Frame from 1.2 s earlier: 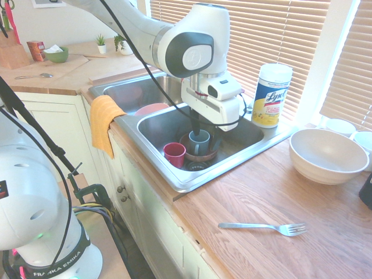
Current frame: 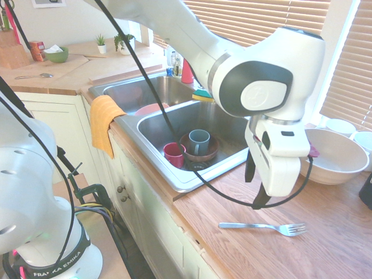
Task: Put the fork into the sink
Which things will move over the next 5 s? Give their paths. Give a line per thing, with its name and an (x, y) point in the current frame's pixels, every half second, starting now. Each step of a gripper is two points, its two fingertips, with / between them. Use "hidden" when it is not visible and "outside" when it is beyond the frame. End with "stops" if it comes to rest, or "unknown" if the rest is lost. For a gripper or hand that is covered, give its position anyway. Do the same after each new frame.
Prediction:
silver fork: (264, 228) (264, 228) (264, 228) (265, 229) (265, 229) (249, 201) (231, 168) (213, 139) (208, 162) hidden hidden
gripper: (257, 205)/(249, 180) (258, 223)/(251, 195) (263, 237)/(255, 208) (267, 232)/(262, 213) (265, 234)/(261, 220) (269, 220)/(268, 218) (250, 134)/(250, 134) (214, 138)/(214, 138) (208, 162)/(208, 162) (204, 164)/(204, 164) (206, 169)/(206, 169)

